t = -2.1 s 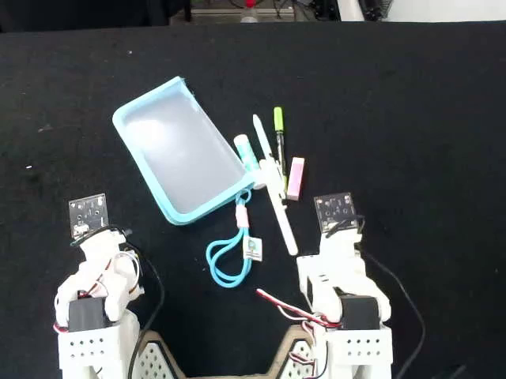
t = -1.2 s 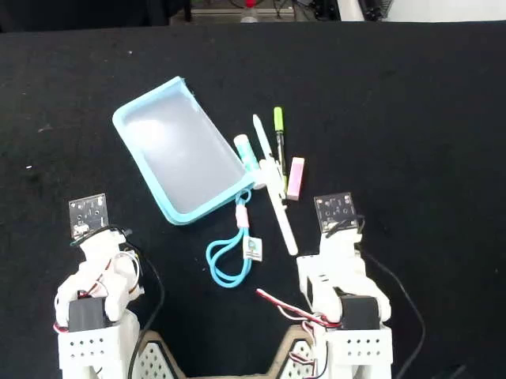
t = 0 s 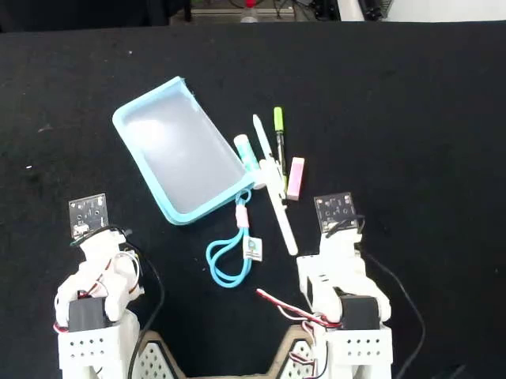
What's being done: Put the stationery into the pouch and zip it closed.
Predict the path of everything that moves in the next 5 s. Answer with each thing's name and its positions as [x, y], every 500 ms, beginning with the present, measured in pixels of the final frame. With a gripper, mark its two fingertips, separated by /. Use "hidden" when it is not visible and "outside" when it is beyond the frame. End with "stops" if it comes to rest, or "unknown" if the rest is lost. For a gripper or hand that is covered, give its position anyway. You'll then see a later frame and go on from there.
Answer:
left gripper: [94, 230]/[101, 228] [94, 230]/[101, 228] [94, 230]/[101, 228] [95, 229]/[102, 227] [82, 205]/[90, 203] [65, 177]/[75, 174] [66, 168]/[77, 164] [74, 175]/[85, 171] [76, 179]/[87, 175] stops
right gripper: [325, 230]/[333, 228] [325, 230]/[333, 228] [325, 230]/[333, 228] [325, 230]/[333, 228] [320, 216]/[328, 215] [314, 199]/[322, 198] [303, 185]/[312, 182] [294, 186]/[308, 178] [282, 194]/[301, 183] [264, 205]/[283, 193] [245, 215]/[265, 203]

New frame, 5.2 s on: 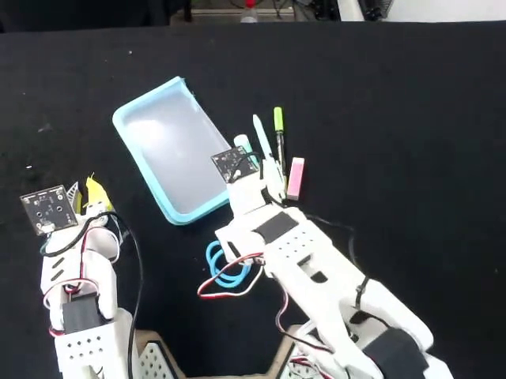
translucent blue zipper pouch: [184, 151] [189, 161] [195, 170] [200, 180] [200, 180] [200, 180] [207, 183] [211, 189] [212, 192] [198, 182] [190, 179]
right gripper: [238, 220]/[258, 207] [251, 226]/[267, 216] [264, 233]/[276, 225] [277, 239]/[285, 235] [271, 223]/[288, 212] [255, 246]/[272, 235] [284, 241]/[291, 236] [282, 236]/[293, 228] [265, 239]/[281, 227] [263, 227]/[270, 221] [261, 225]/[274, 216]

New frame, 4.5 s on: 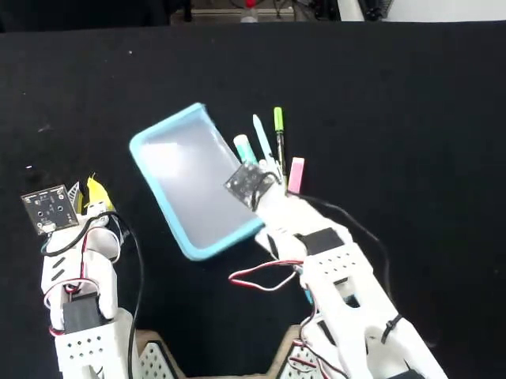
translucent blue zipper pouch: [198, 182] [190, 179] [185, 178] [185, 178] [187, 179] [189, 180] stops
right gripper: [263, 227]/[270, 221] [261, 225]/[274, 216] [254, 230]/[272, 217] [245, 243]/[261, 230] [256, 246]/[267, 237] [263, 239]/[276, 229] [251, 247]/[268, 231] [259, 246]/[272, 230] [262, 244]/[272, 232] [263, 243]/[270, 235] [263, 231]/[270, 225]

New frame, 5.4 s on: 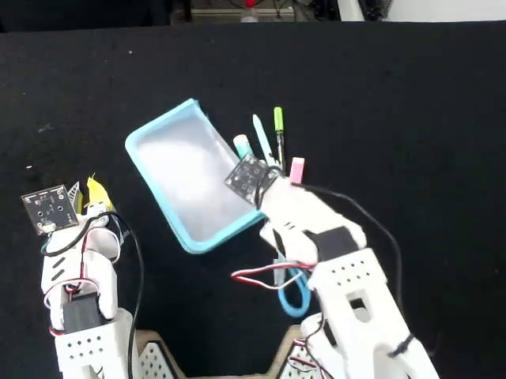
translucent blue zipper pouch: [195, 176] [182, 169] [182, 187] [182, 187] [182, 187] [182, 187] [182, 187] [186, 190] [193, 195] [196, 198] [184, 188]
right gripper: [263, 216]/[270, 209] [232, 204]/[239, 197] [236, 244]/[243, 238] [242, 244]/[253, 235] [247, 243]/[263, 231] [236, 255]/[250, 244] [245, 246]/[254, 239] [253, 244]/[260, 238] [256, 250]/[263, 244] [257, 254]/[264, 248] [236, 237]/[242, 230]

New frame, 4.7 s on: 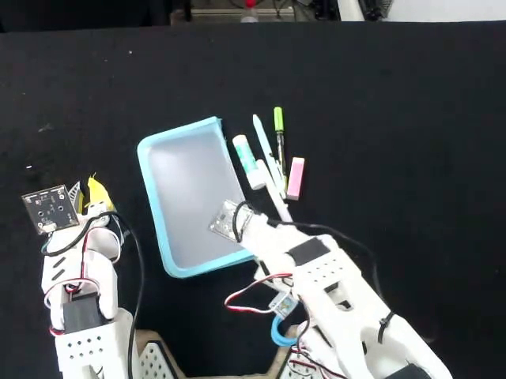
translucent blue zipper pouch: [195, 198] [177, 181] [161, 167] [153, 153] [152, 147] [164, 156] [173, 167] [174, 175] [164, 175] [158, 171] [164, 174]
left gripper: [80, 182]/[90, 177] [81, 181]/[92, 176] [100, 178]/[111, 174] [119, 178]/[130, 177] [139, 182]/[150, 182] [147, 181]/[157, 182] [151, 181]/[161, 182] [137, 181]/[148, 181] [112, 181]/[123, 178] [111, 184]/[122, 182] [125, 186]/[135, 185]
right gripper: [256, 254]/[263, 248] [223, 226]/[229, 219] [179, 194]/[184, 186] [170, 175]/[175, 167] [152, 169]/[157, 161] [157, 177]/[163, 168] [159, 175]/[164, 164] [149, 177]/[155, 164] [136, 180]/[142, 166] [130, 174]/[136, 163] [140, 175]/[146, 166]

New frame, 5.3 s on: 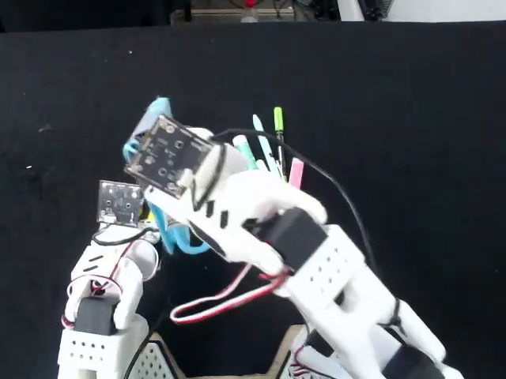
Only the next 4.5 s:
translucent blue zipper pouch: [155, 173] [154, 176] [157, 180] [157, 193] [159, 200] [165, 202] [165, 203] [164, 201] [164, 195] [164, 188]
left gripper: [145, 187]/[156, 187] [145, 189]/[156, 189] [134, 189]/[144, 188] [90, 180]/[109, 175] [70, 178]/[101, 174] [82, 187]/[117, 190] [95, 198]/[132, 208] [106, 205]/[138, 216] [113, 203]/[135, 210] [120, 201]/[132, 204]
right gripper: [131, 154]/[138, 143] [134, 163]/[141, 152] [140, 170]/[145, 158] [129, 188]/[135, 177] [133, 208]/[138, 196] [144, 218]/[148, 206] [147, 222]/[151, 210] [148, 224]/[152, 212] [151, 226]/[156, 215] [155, 228]/[159, 218]

